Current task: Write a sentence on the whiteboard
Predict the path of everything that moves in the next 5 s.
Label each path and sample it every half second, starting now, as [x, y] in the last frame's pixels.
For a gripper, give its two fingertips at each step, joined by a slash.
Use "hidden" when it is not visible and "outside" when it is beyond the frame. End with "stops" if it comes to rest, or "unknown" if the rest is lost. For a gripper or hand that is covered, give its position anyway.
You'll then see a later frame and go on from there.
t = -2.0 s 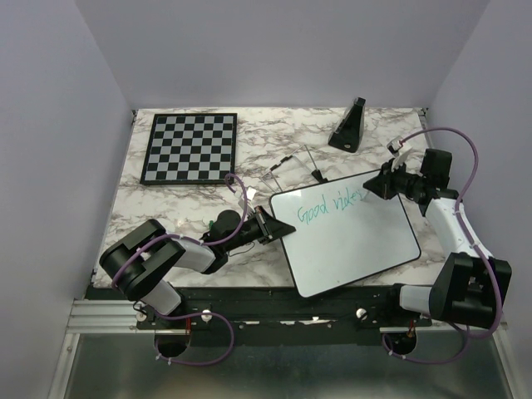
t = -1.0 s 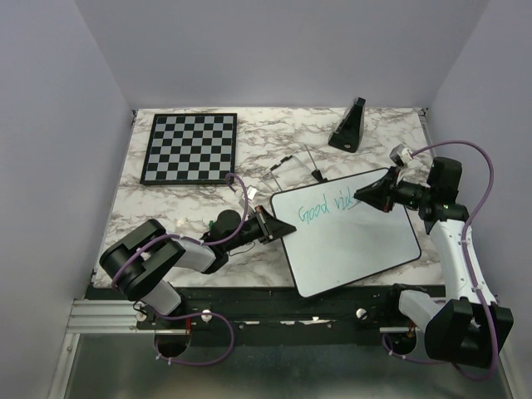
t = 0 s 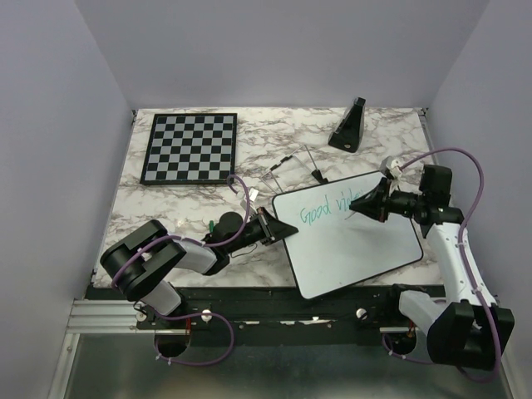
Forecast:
marker pen: [364, 205] [346, 220] [344, 217] [340, 216] [340, 218] [342, 221] [338, 223] [341, 215] [347, 211] stops
robot's right gripper: [350, 205]/[351, 203] [329, 224]/[329, 223] [329, 217]/[329, 216] [324, 218]/[324, 216] [324, 223]/[325, 221] [327, 225]/[328, 223] [323, 234]/[323, 233] [328, 216]/[329, 215] [335, 211]/[335, 209] stops

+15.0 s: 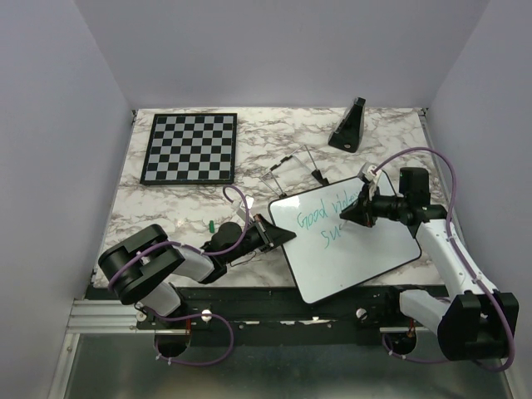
marker pen: [354, 211] [357, 210] [360, 208] [360, 204] [358, 209] [359, 212] [364, 207] [362, 206] [362, 206] [363, 205] [365, 202]
robot's right gripper: [341, 214]/[342, 213] [344, 217]/[345, 216] [349, 208]/[350, 207] [348, 205]/[349, 204] [345, 211]/[346, 210] [348, 214]/[348, 213] [351, 208]/[352, 207] [351, 208]/[351, 207] [350, 208]/[351, 207] [351, 208]/[352, 207] [354, 203]/[355, 202]

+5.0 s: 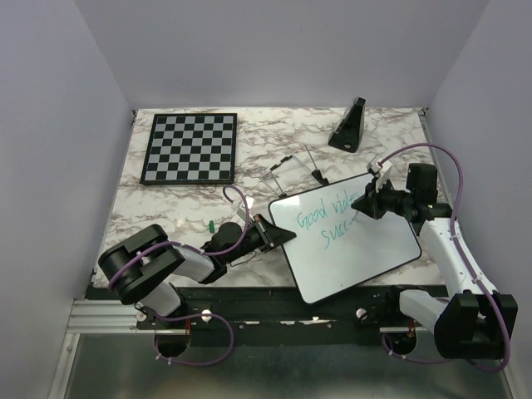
marker pen: [365, 202] [363, 202] [363, 209] [368, 205] [370, 198] [369, 199] [370, 202] [368, 209] [378, 197] stops
robot's right gripper: [354, 204]/[355, 203] [351, 203]/[352, 202] [351, 212]/[352, 211] [356, 207]/[358, 206] [360, 199]/[361, 198] [356, 200]/[357, 199] [358, 205]/[359, 203] [356, 212]/[357, 211] [367, 198]/[369, 197] [367, 196]/[368, 196] [363, 199]/[364, 198]

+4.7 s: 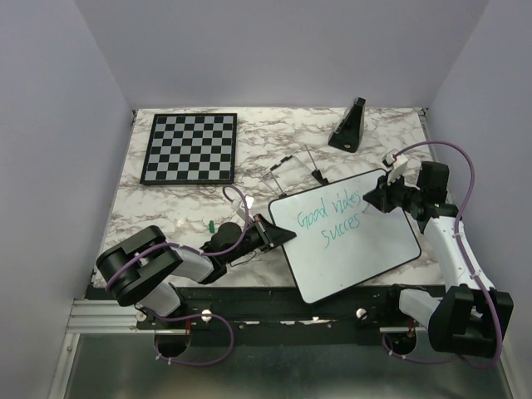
whiteboard: [344, 233] [344, 233] [344, 233] [344, 233] [343, 231] [341, 227] [337, 223] [332, 219] [328, 216] stops
marker pen: [376, 195] [375, 199] [375, 204] [374, 205] [372, 205] [370, 207] [368, 211] [365, 214] [363, 217] [360, 219] [355, 223]
robot's left gripper: [295, 233]/[295, 233] [295, 233]/[295, 233] [295, 233]/[295, 233] [295, 233]/[295, 233] [295, 233]/[295, 233] [292, 229]/[292, 229] [285, 221]/[285, 221] stops
robot's right gripper: [365, 196]/[367, 195] [362, 201]/[363, 200] [366, 205]/[367, 204] [361, 206]/[362, 205] [355, 208]/[356, 207] [355, 209]/[356, 207] [354, 210]/[355, 209] [352, 216]/[352, 215] [347, 220]/[348, 218] [344, 222]/[345, 221] [340, 226]/[341, 224]

